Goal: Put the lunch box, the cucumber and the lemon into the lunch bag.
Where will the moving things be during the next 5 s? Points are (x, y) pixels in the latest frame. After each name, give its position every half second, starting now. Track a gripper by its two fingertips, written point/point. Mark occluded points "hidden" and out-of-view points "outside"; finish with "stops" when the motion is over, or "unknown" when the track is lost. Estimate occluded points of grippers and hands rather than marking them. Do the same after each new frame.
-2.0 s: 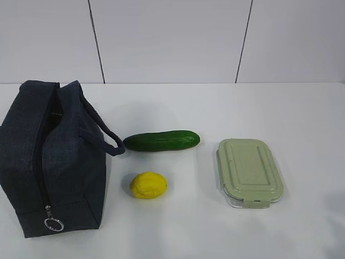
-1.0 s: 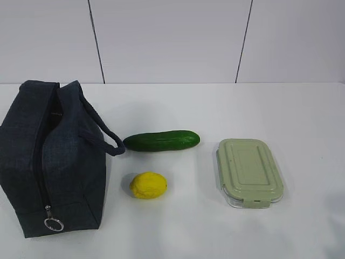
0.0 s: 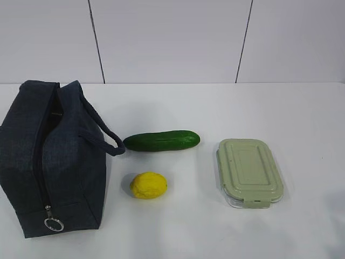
robot's right gripper: outside outside outside (344, 138)/outside (305, 119)/(327, 122) (309, 125)/(321, 135) (297, 147)/(308, 155) (281, 157)/(293, 173) (276, 160)/(287, 176) (273, 156)/(283, 172) (267, 157)/(277, 172)

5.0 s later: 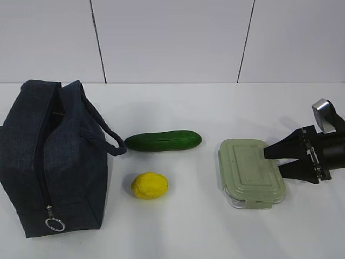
robot's right gripper: (267, 157)/(277, 172) (266, 154)/(276, 170) (263, 159)/(273, 174) (259, 162)/(269, 176) (255, 168)/(265, 185) (255, 168)/(265, 185) (255, 168)/(265, 186) (255, 168)/(266, 186) stops

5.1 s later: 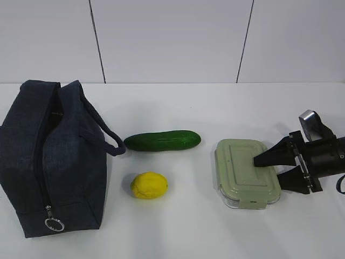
green-lidded lunch box: (248, 173) (244, 173) (240, 173) stops
robot's right gripper: (256, 166)/(267, 184) (255, 165)/(266, 183) (249, 167)/(260, 184) (251, 169)/(259, 182) stops

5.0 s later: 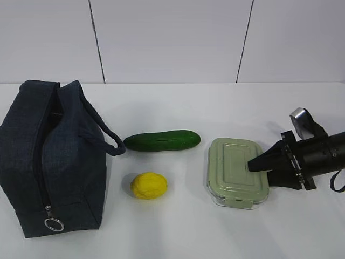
green-lidded lunch box: (238, 173) (238, 173) (238, 172) (238, 172) (238, 172) (238, 171) (239, 166) (240, 157) (241, 152) (241, 148) (241, 148)
robot's right gripper: (251, 170)/(259, 181) (251, 170)/(259, 181) (251, 169)/(259, 181) (251, 169)/(259, 181) (251, 169)/(259, 181) (252, 166)/(260, 178) (252, 164)/(261, 176) (254, 154)/(262, 166) (255, 145)/(264, 157) stops

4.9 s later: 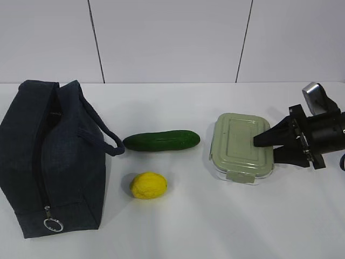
green-lidded lunch box: (241, 148) (241, 148) (241, 148) (241, 148) (239, 145) (227, 132) (216, 119) (194, 114) (160, 94) (124, 86) (100, 86)
navy lunch bag: (54, 159) (54, 159) (54, 159) (54, 159) (54, 161) (53, 163) (51, 165) (42, 154) (33, 151) (36, 155) (42, 154)
robot's left gripper: outside outside/(17, 100) (4, 109)/(25, 99) (18, 115)/(38, 104) (29, 116)/(29, 116) (30, 119)/(30, 119) (28, 121)/(28, 120) (18, 93)/(18, 93) (8, 100)/(8, 100) (24, 106)/(24, 106) (29, 104)/(29, 104)
robot's right gripper: (255, 144)/(264, 156) (255, 144)/(264, 156) (255, 144)/(264, 156) (255, 144)/(264, 156) (255, 144)/(264, 156) (247, 140)/(256, 152) (234, 114)/(241, 128) (211, 116)/(219, 131) (175, 88)/(184, 106) (146, 75)/(155, 94) (118, 80)/(129, 101)

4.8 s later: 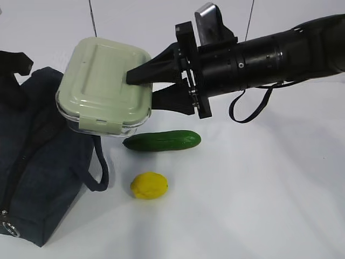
green-lidded lunch box: (105, 87) (94, 85) (98, 84) (102, 104) (105, 118) (104, 128) (79, 132) (63, 125) (52, 136) (48, 148) (43, 174)
navy lunch bag: (39, 156) (46, 152) (51, 152) (54, 151) (56, 151) (58, 152) (57, 149) (54, 148) (48, 151) (45, 155) (39, 166)
robot's left gripper: (27, 105)/(27, 105) (34, 101)/(34, 101) (40, 99)/(40, 99) (55, 96)/(55, 96) (58, 98)/(58, 98) (62, 97)/(62, 97) (63, 98)/(63, 98) (65, 97)/(65, 97) (66, 99)/(66, 99) (67, 105)/(67, 105) (56, 115)/(56, 115)
robot's right gripper: (127, 82)/(138, 101) (118, 79)/(129, 100) (120, 79)/(131, 99) (121, 95)/(131, 113) (127, 114)/(139, 129) (119, 125)/(132, 138) (92, 120)/(107, 132) (68, 118)/(86, 127) (56, 127)/(75, 133) (52, 135)/(71, 141) (48, 160)/(68, 162)

